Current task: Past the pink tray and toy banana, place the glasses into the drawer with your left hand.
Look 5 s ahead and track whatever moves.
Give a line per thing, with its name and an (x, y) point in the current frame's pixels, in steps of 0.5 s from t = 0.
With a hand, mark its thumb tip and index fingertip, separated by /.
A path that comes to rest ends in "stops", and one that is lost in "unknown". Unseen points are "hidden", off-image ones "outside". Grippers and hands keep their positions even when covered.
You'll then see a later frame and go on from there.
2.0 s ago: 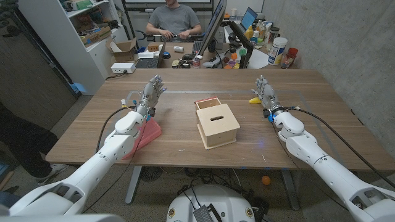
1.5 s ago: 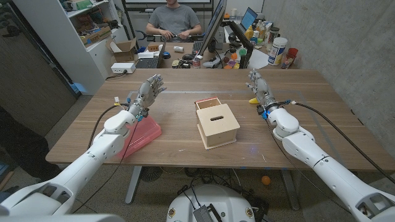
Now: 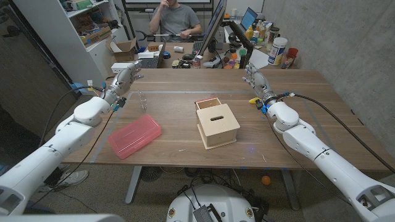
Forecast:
left robot hand: (144, 76)/(140, 61) (138, 70)/(137, 55) (133, 66)/(135, 51) (129, 61)/(132, 47) (126, 56)/(130, 44) (123, 54)/(130, 45) (120, 53)/(131, 49) (124, 58)/(128, 42) (124, 61)/(128, 41) (125, 61)/(131, 42) (129, 65)/(135, 46)

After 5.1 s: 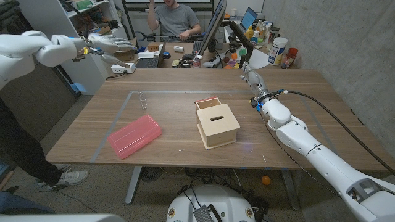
left robot hand: (130, 67)/(136, 47) (131, 73)/(140, 53) (132, 77)/(144, 58) (134, 80)/(148, 63) (135, 85)/(151, 67) (135, 89)/(152, 73) (133, 91)/(152, 77) (132, 94)/(151, 80) (132, 97)/(150, 84) (131, 99)/(150, 87) (134, 102)/(153, 90)

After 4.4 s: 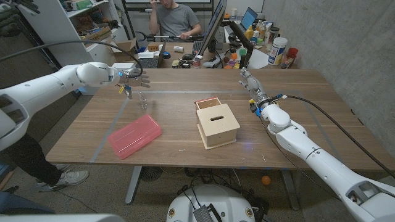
clear glasses: (143, 101) (143, 101) (143, 101) (143, 101) (143, 101) (144, 101) (145, 101) (145, 100) (146, 98) (145, 94) (146, 87)
left robot hand: (131, 99)/(150, 86) (134, 101)/(153, 89) (137, 104)/(156, 92) (142, 105)/(159, 95) (147, 107)/(162, 98) (151, 107)/(161, 102) (153, 106)/(156, 106) (153, 105)/(152, 104) (152, 102)/(152, 101) (150, 97)/(150, 96) (148, 90)/(150, 88)

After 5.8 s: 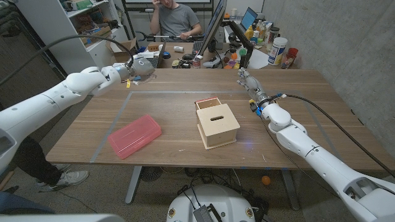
clear glasses: (147, 76) (151, 72) (156, 68) (160, 65) (164, 63) (167, 62) (175, 61) (183, 61) (192, 63) (200, 66) (206, 70)
left robot hand: (144, 80)/(149, 76) (147, 75)/(152, 71) (152, 71)/(159, 66) (157, 67)/(163, 61) (161, 64)/(167, 57) (165, 62)/(170, 54) (173, 59)/(178, 51) (180, 59)/(186, 50) (189, 60)/(195, 51) (198, 61)/(204, 53) (204, 64)/(210, 57)
right robot hand: (238, 81)/(239, 72) (239, 80)/(241, 72) (241, 80)/(243, 71) (242, 80)/(244, 71) (243, 80)/(245, 70) (243, 80)/(245, 70) (246, 80)/(248, 70) (248, 81)/(250, 71) (251, 81)/(253, 72) (253, 82)/(256, 73) (255, 83)/(258, 74)

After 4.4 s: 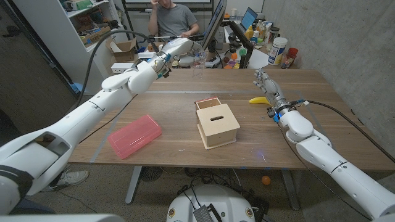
clear glasses: (199, 65) (205, 69) (211, 73) (215, 77) (215, 83) (214, 89) (215, 93) (214, 97) (213, 100) (209, 103) (208, 103)
left robot hand: (196, 60)/(202, 52) (203, 64)/(209, 56) (210, 67)/(216, 60) (214, 71)/(220, 64) (214, 75)/(220, 70) (214, 81)/(220, 76) (214, 85)/(220, 81) (214, 89)/(220, 87) (213, 94)/(218, 92) (210, 97)/(215, 97) (209, 98)/(214, 99)
right robot hand: (253, 82)/(256, 73) (255, 83)/(257, 73) (256, 83)/(259, 74) (258, 84)/(260, 75) (259, 84)/(261, 75) stops

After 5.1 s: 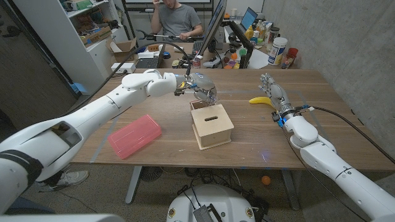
left robot hand: (209, 99)/(214, 100) (210, 100)/(216, 101) (210, 99)/(218, 96) (210, 98)/(220, 90) (211, 96)/(221, 84) (215, 89)/(221, 76) (215, 82)/(219, 67) (213, 75)/(217, 59) (209, 68)/(214, 49) (206, 63)/(210, 43) (202, 57)/(206, 38)

